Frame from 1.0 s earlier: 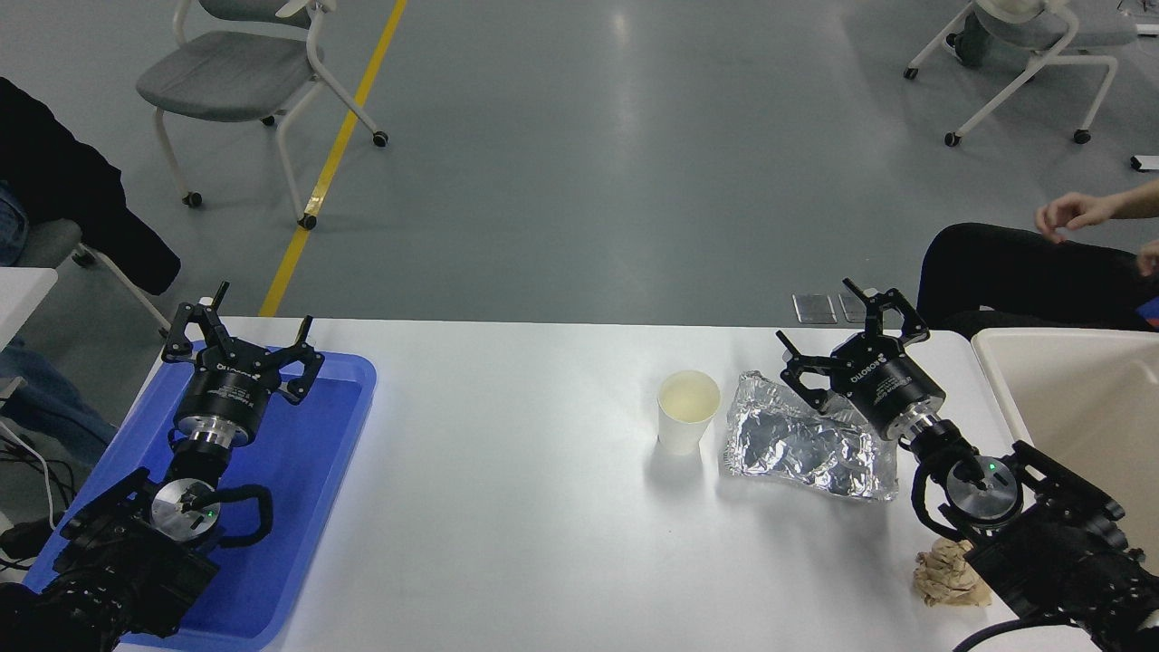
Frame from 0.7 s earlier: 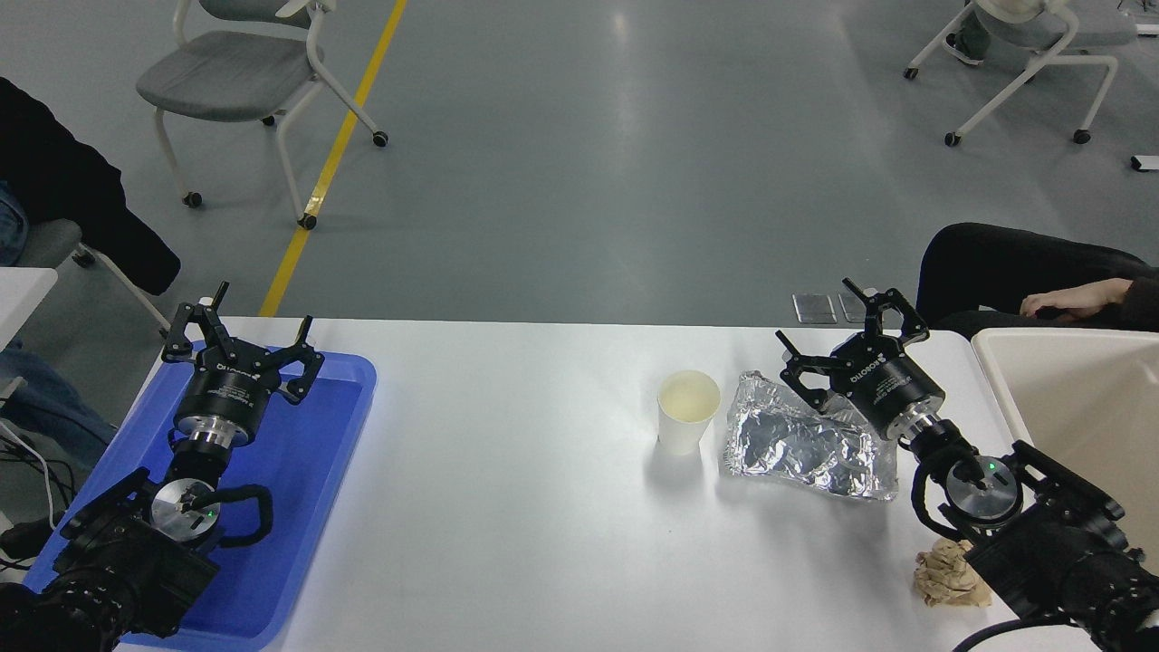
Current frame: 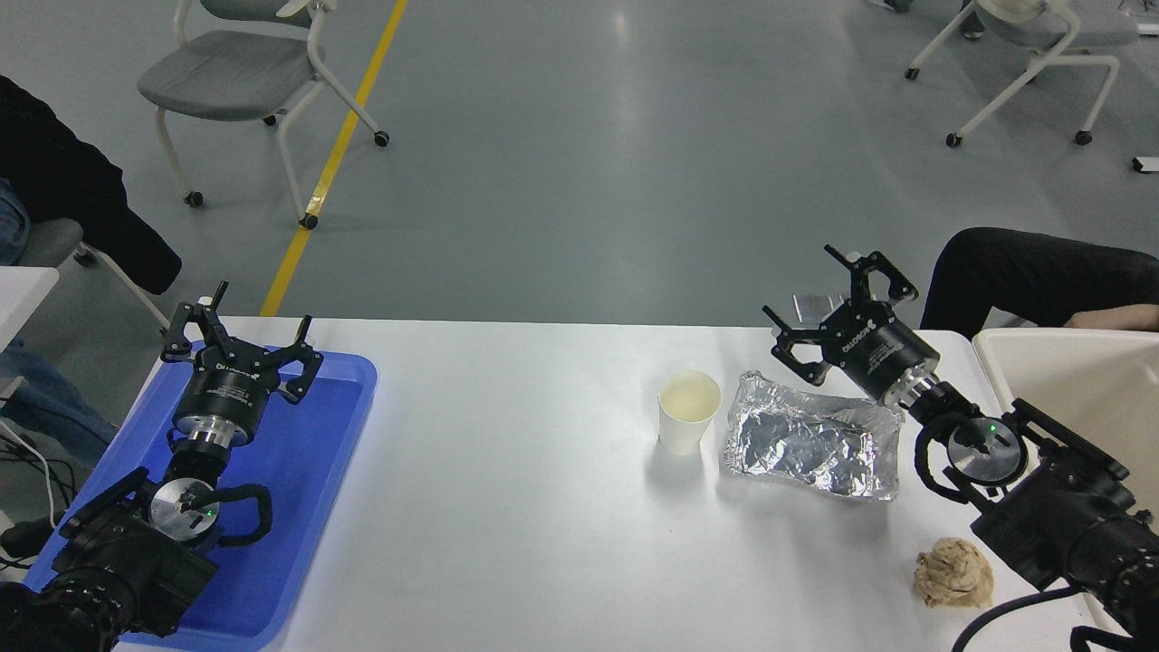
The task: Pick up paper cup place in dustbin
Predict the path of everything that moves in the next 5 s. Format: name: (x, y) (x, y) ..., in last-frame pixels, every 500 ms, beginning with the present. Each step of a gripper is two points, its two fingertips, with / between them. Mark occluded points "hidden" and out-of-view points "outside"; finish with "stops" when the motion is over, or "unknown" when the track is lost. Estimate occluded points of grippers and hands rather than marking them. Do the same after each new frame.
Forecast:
robot's right gripper: (819, 254)/(764, 310) (806, 155)/(762, 230) (749, 173)/(766, 249) (777, 298)/(844, 331) (841, 368)/(931, 364) (875, 396)/(981, 393) (895, 395)/(1004, 397) (803, 337)/(894, 336) (689, 338)/(760, 344) (678, 388)/(741, 395) (702, 403)/(722, 406)

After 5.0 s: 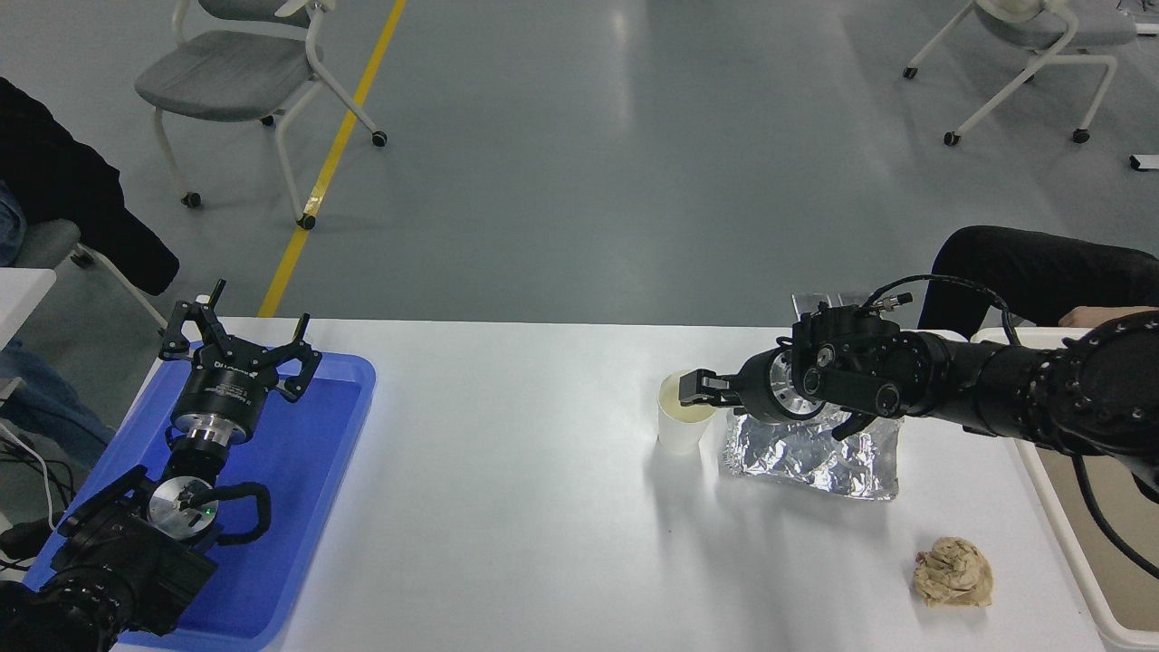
white paper cup: (686, 411) (679, 411) (688, 367) (754, 278) (864, 225) (1152, 275) hidden (1137, 453) (1092, 496) hidden hidden
robot's right gripper: (701, 403)/(722, 406) (710, 409)/(710, 409) (718, 367)/(718, 367) (796, 259)/(796, 259) (915, 203)/(915, 203) outside outside outside (1143, 460)/outside (1109, 430)/outside (1045, 337)/(1126, 368)

